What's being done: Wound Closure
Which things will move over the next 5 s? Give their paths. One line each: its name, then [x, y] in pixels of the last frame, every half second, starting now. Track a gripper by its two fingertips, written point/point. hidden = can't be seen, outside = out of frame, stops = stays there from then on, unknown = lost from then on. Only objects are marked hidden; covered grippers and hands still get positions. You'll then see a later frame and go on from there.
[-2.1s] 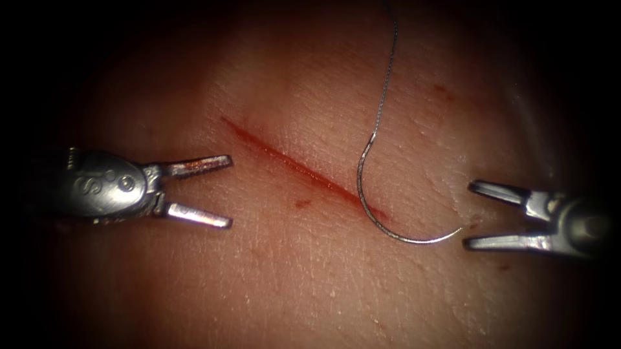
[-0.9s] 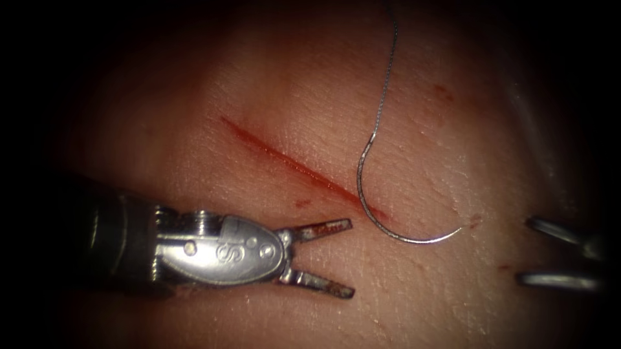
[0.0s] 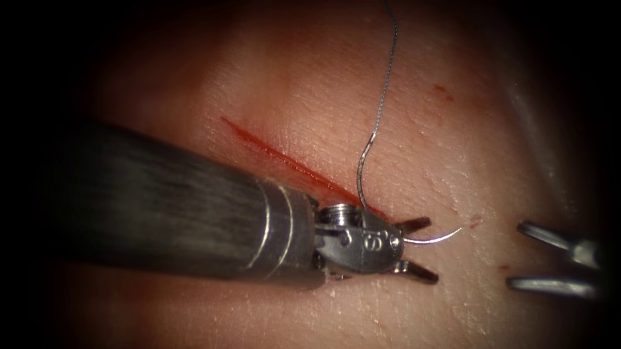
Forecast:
curved suture needle: [391, 206] [376, 207] [349, 217] [322, 228] [305, 236] [302, 238] [305, 240] [325, 225] [344, 210] [358, 194] [342, 184]
left gripper: [429, 221]/[437, 279] [424, 237]/[426, 250] [392, 257]/[390, 271] [360, 278]/[355, 293] [339, 295]/[331, 311] [334, 306]/[324, 325] [334, 310]/[323, 331] [314, 274]/[279, 340] [293, 238]/[235, 348] [264, 191]/[249, 300] [235, 171]/[240, 240]
right gripper: [519, 227]/[507, 283] [515, 229]/[504, 284] [467, 204]/[459, 258] [420, 180]/[415, 233] [370, 163]/[367, 219] [316, 157]/[313, 223] [274, 163]/[273, 209] [296, 148]/[294, 181] [317, 134]/[315, 152] [336, 117]/[334, 133] [324, 106]/[321, 121]

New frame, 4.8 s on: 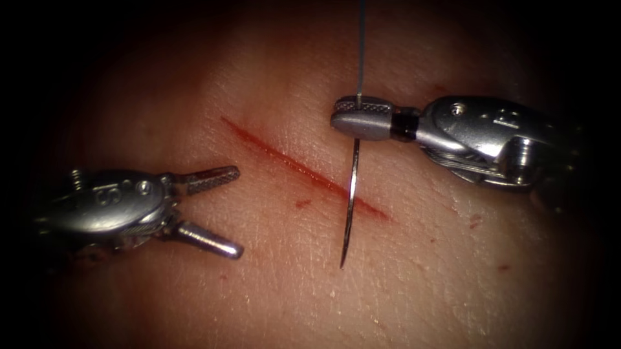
curved suture needle: [353, 184] [326, 184] [291, 195] [249, 208] [235, 214] [223, 214] [219, 212] [219, 211] [251, 190] [269, 128] [262, 99]
left gripper: [238, 172]/[241, 253] [230, 170]/[239, 221] [239, 186]/[252, 248] [258, 204]/[267, 246] [260, 224]/[264, 237] [249, 222]/[250, 229] [246, 220]/[247, 227] [248, 216]/[249, 223] [204, 157]/[212, 235] [211, 154]/[223, 211] [215, 158]/[226, 203]
right gripper: [334, 107]/[332, 120] [310, 106]/[304, 122] [271, 110]/[263, 131] [221, 124]/[216, 148] [207, 130]/[204, 155] [190, 119]/[181, 191] [206, 108]/[190, 190] [197, 144]/[192, 169] [236, 126]/[231, 149] [254, 69]/[248, 89] [245, 41]/[240, 60]

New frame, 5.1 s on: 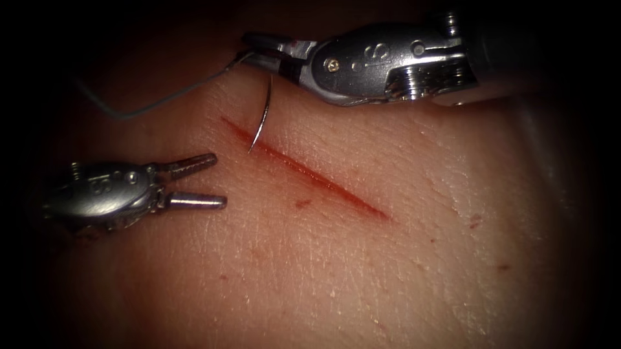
curved suture needle: [259, 96] [259, 95] [259, 95] [259, 95] [259, 95] [263, 89] [252, 74] [252, 74] [253, 77] [253, 79] [250, 88]
left gripper: [215, 158]/[226, 203] [215, 157]/[226, 205] [214, 157]/[226, 206] [214, 157]/[227, 208] [214, 157]/[227, 210] [237, 171]/[248, 227] stops
right gripper: [243, 37]/[238, 56] [243, 36]/[238, 56] [244, 36]/[238, 56] [244, 36]/[238, 56] [244, 36]/[238, 56] [249, 30]/[244, 49] [236, 25]/[234, 44] [233, 31]/[231, 46] [234, 34]/[232, 49] [232, 36]/[230, 52] [227, 46]/[226, 61]

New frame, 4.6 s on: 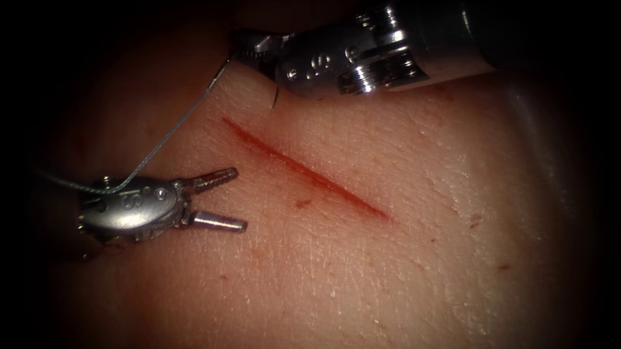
curved suture needle: [253, 80] [249, 90] [245, 99] [241, 108] [236, 119] [237, 123] [243, 118] [249, 113] [252, 110] [255, 107] [257, 104]
right gripper: [232, 37]/[230, 52] [226, 48]/[225, 64] [220, 59]/[219, 74] [213, 69]/[213, 84] [208, 83]/[208, 98] [211, 87]/[211, 102] [220, 77]/[220, 94] [230, 67]/[228, 85] [238, 61]/[235, 79] [245, 56]/[240, 73] [250, 51]/[245, 68]

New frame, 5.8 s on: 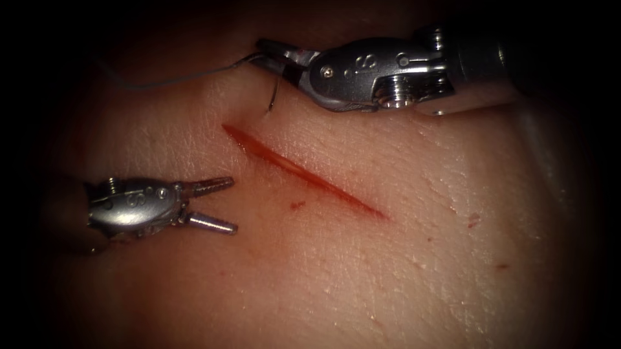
curved suture needle: [260, 100] [251, 115] [242, 130] [241, 140] [246, 132] [251, 129] [250, 127] [251, 127] [252, 126] [244, 132] [227, 136]
left gripper: [233, 181]/[237, 230] [228, 180]/[232, 228] [223, 179]/[227, 227] [219, 176]/[223, 225] [209, 170]/[213, 216] [243, 169]/[242, 226] [244, 158]/[243, 219] [238, 145]/[236, 206] [245, 152]/[246, 188] [229, 160]/[229, 181] [198, 161]/[196, 174]
right gripper: [258, 44]/[251, 60] [247, 63]/[241, 78] [237, 83]/[231, 95] [236, 93]/[212, 126] [256, 62]/[231, 102] [280, 47]/[257, 86] [287, 52]/[264, 93] [285, 56]/[261, 97] [286, 58]/[262, 98] stops

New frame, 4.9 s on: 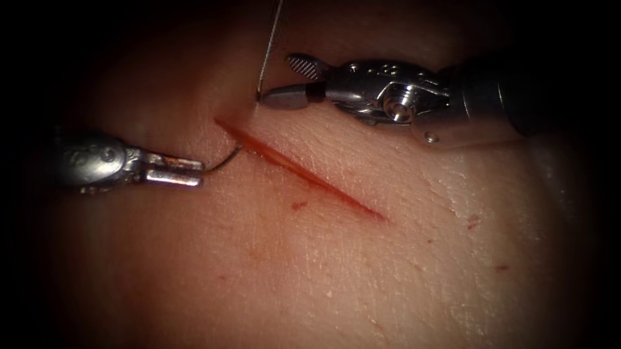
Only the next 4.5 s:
curved suture needle: [233, 142] [205, 112] [177, 82] [165, 68] [217, 118] [248, 149] [249, 150] [255, 160] [268, 125] [290, 89]
left gripper: [204, 167]/[202, 180] [175, 138]/[174, 150] [146, 109]/[146, 119] [135, 98]/[136, 109] [192, 163]/[193, 179] [228, 203]/[229, 222] [231, 206]/[233, 225] [222, 178]/[226, 260] [194, 169]/[179, 258] [233, 149]/[226, 188]
right gripper: [286, 58]/[260, 98] [289, 76]/[264, 120] [292, 93]/[268, 142] [294, 107]/[271, 158] [291, 104]/[265, 151] [277, 108]/[254, 145] [248, 121]/[233, 141] [248, 119]/[240, 133] [264, 77]/[257, 89] [288, 42]/[280, 51]

